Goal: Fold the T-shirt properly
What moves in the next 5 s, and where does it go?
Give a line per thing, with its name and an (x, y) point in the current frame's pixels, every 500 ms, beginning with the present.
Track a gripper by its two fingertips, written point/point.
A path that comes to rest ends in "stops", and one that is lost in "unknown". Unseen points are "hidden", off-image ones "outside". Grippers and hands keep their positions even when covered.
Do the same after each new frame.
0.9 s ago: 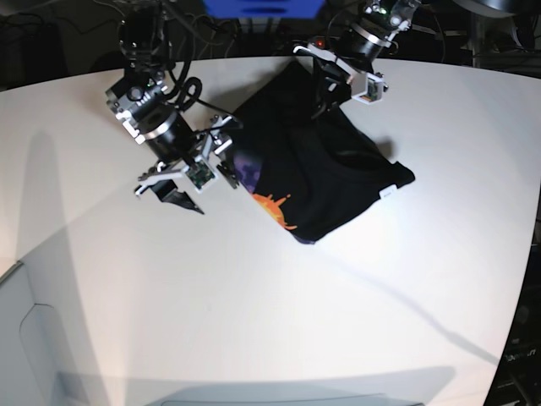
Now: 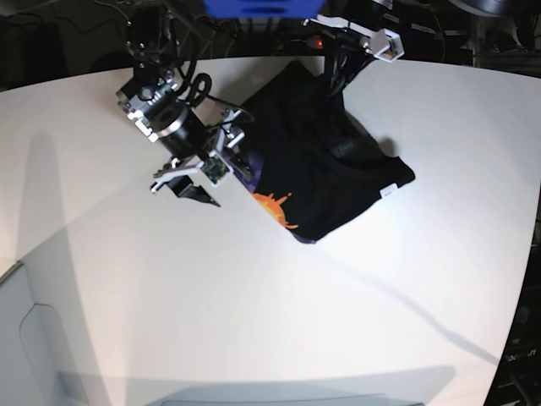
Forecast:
black T-shirt with orange and purple print: (314, 153) (315, 142) (315, 140) (315, 140) (315, 140) (313, 143) (306, 151) (277, 180) (253, 191) (208, 167) (204, 156)
robot's left gripper: (328, 88)/(327, 88) (320, 73)/(293, 63) (323, 83)/(287, 63) (346, 89)/(316, 83) (363, 111)/(341, 117) (340, 113)/(320, 121) (337, 129)/(330, 132) (315, 167)/(313, 167) (276, 200)/(274, 197) (211, 184)/(212, 180) (205, 190)/(209, 180)
robot's right gripper: (250, 176)/(223, 201) (254, 176)/(228, 201) (254, 176)/(228, 201) (252, 178)/(226, 202) (252, 178)/(225, 203) (251, 178)/(225, 203) (249, 186)/(222, 211) (174, 236)/(142, 252) (114, 243)/(81, 252) (100, 238)/(67, 245) (100, 235)/(68, 242)

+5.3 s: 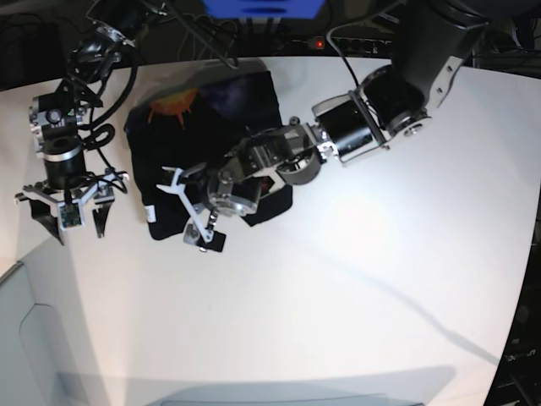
black T-shirt with orange and purple print: (210, 152) (212, 151) (215, 149) (216, 149) (217, 147) (216, 147) (217, 144) (209, 141) (202, 139) stops
robot's left gripper: (207, 226)/(221, 178) (229, 266)/(235, 211) (448, 279)/(404, 250) (513, 162)/(468, 152) (521, 137)/(475, 130) (521, 136)/(475, 128) (519, 130)/(473, 121) (513, 123)/(467, 115) (515, 113)/(468, 102) (468, 36)/(468, 36) (395, 8)/(395, 8)
robot's right gripper: (101, 235)/(68, 242) (101, 235)/(68, 242) (152, 203)/(151, 203) (230, 133)/(229, 134) (239, 119)/(238, 119) (170, 156)/(169, 157) (164, 136)/(164, 136) (155, 125)/(154, 125) (96, 139)/(96, 139) (98, 48)/(97, 48) (177, 0)/(176, 0)

